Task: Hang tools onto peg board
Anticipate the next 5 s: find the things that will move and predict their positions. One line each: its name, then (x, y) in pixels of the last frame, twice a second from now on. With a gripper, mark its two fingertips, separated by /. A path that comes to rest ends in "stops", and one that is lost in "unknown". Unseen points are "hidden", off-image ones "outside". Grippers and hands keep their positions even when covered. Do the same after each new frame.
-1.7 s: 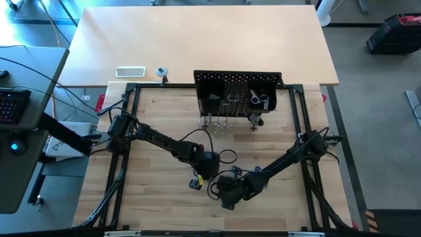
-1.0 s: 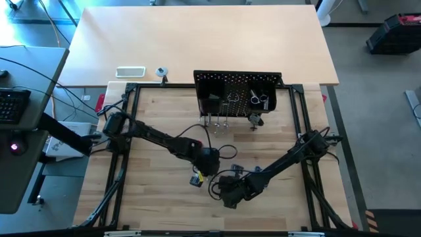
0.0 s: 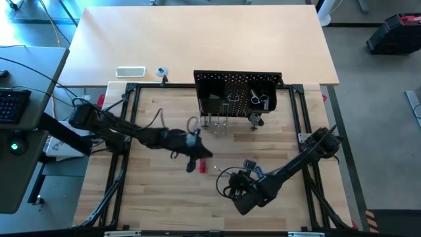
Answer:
small silver wrench: (223, 171) (220, 160) (217, 154) (214, 151) stops
robot's left gripper: (212, 155)/(212, 156) (206, 148)/(206, 148) (209, 147)/(209, 147) (208, 140)/(210, 147) (214, 141)/(217, 148) (216, 140)/(217, 147) (214, 143)/(216, 149) (214, 145)/(215, 151) (217, 142)/(219, 148) (219, 148)/(219, 148) (220, 151)/(220, 151)
robot's right gripper: (232, 175)/(232, 174) (228, 163)/(229, 162) (224, 156)/(224, 155) (219, 152)/(219, 151) (216, 150)/(217, 149) (216, 150)/(217, 149) (218, 149)/(218, 148) (218, 149)/(219, 148) (216, 150)/(217, 149) (217, 149)/(217, 148) (217, 152)/(221, 147)

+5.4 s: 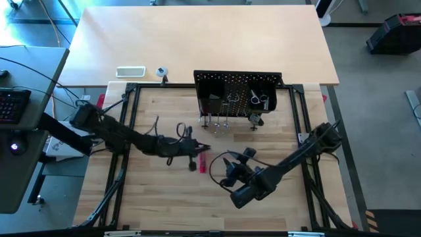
small silver wrench: (210, 149) (204, 140) (203, 136) (203, 131) (203, 127) (202, 122) (202, 117) stops
robot's left gripper: (211, 148)/(211, 148) (205, 139)/(205, 139) (204, 134)/(204, 134) (203, 128)/(203, 128) (207, 124)/(207, 124) (206, 116)/(206, 116) (208, 112)/(208, 114) (205, 110)/(206, 115) (199, 113)/(201, 121) (191, 109)/(193, 118) (187, 136)/(186, 144)
robot's right gripper: (224, 157)/(228, 151) (227, 160)/(232, 153) (227, 159)/(232, 153) (227, 159)/(232, 153) (227, 158)/(231, 152) (227, 159)/(231, 153) (226, 159)/(231, 153) (226, 160)/(230, 153) (227, 161)/(231, 154) (231, 163)/(235, 157) (240, 171)/(243, 164)

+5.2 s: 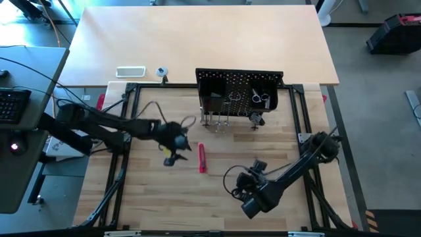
red utility knife: (202, 158) (202, 158) (198, 163) (197, 168) (202, 173) (208, 175) (211, 179) (212, 179) (212, 178) (211, 178) (212, 173)
robot's left gripper: (191, 151)/(188, 159) (202, 160)/(197, 168) (205, 163)/(199, 170) (202, 170)/(199, 174) (207, 177)/(206, 179) (210, 177)/(210, 177) (208, 174)/(208, 175) (213, 176)/(212, 186) (212, 174)/(212, 180) (213, 176)/(212, 180) (214, 170)/(213, 175)
robot's right gripper: (241, 174)/(244, 168) (241, 180)/(244, 174) (241, 182)/(244, 175) (241, 183)/(244, 176) (240, 186)/(243, 179) (238, 187)/(242, 180) stops

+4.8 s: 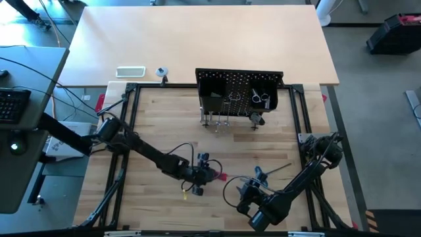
red utility knife: (212, 175) (212, 167) (210, 154) (208, 143) (207, 132) (208, 129) (209, 126) (210, 123) (215, 109) (220, 94) (223, 83)
robot's left gripper: (214, 172)/(213, 177) (213, 165)/(212, 170) (213, 150)/(214, 155) (209, 139)/(210, 144) (205, 128)/(208, 133) (206, 127)/(208, 132) (208, 127)/(211, 132) (205, 124)/(207, 127) (195, 125)/(199, 130) (198, 150)/(199, 156) (199, 164)/(199, 171)
robot's right gripper: (237, 186)/(240, 180) (235, 184)/(239, 178) (237, 175)/(242, 169) (236, 170)/(240, 162) (224, 143)/(228, 134) (216, 134)/(220, 125) (213, 128)/(214, 125) (214, 125)/(216, 122) (222, 120)/(223, 117) (231, 105)/(232, 101) (228, 78)/(228, 76)

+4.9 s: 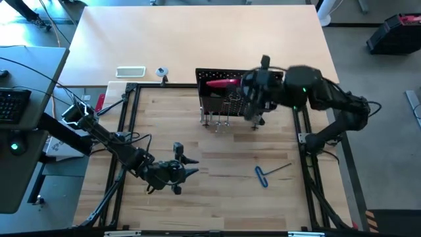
red utility knife: (224, 83) (222, 85) (221, 87) (220, 89) stops
blue T-handle hex key: (269, 174) (269, 174) (269, 174) (269, 174) hidden hidden (269, 174) (266, 175) (263, 176) (254, 180) (251, 179)
robot's left gripper: (199, 163)/(198, 169) (202, 167)/(201, 173) (204, 168)/(203, 174) (204, 169)/(203, 175) (204, 169)/(203, 175) (205, 169)/(204, 175) (210, 172)/(209, 178) (216, 177)/(214, 182) (220, 175)/(218, 181) (223, 172)/(221, 178) (229, 177)/(228, 183)
robot's right gripper: (228, 83)/(229, 80) (227, 79)/(228, 77) (218, 86)/(219, 84) (216, 89)/(218, 84) (221, 92)/(223, 82) (250, 154)/(248, 145) (261, 184)/(260, 176) (268, 178)/(268, 171) (263, 176)/(263, 174) (250, 178)/(250, 178) (249, 182)/(249, 181)

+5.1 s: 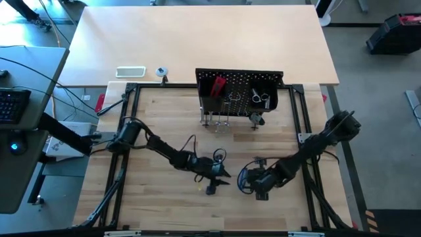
blue T-handle hex key: (251, 179) (249, 178) (243, 176) (242, 176) (241, 176) (240, 176) (239, 176) (236, 181) (233, 186) (230, 190) (230, 190)
robot's left gripper: (230, 177)/(229, 184) (231, 175)/(231, 181) (229, 174)/(228, 181) (228, 175)/(227, 181) (229, 179)/(227, 186) (230, 179)/(229, 185) (229, 175)/(229, 182) (230, 172)/(229, 182) (225, 182)/(221, 191) (221, 182)/(217, 190) (221, 181)/(217, 189)
robot's right gripper: (250, 182)/(250, 179) (246, 179)/(246, 179) (237, 177)/(237, 177) (243, 179)/(243, 178) (254, 185)/(254, 180) (266, 182)/(268, 178) (263, 180)/(263, 180) (257, 187)/(257, 187) (254, 186)/(254, 186) (253, 187)/(253, 187) (241, 186)/(241, 181)

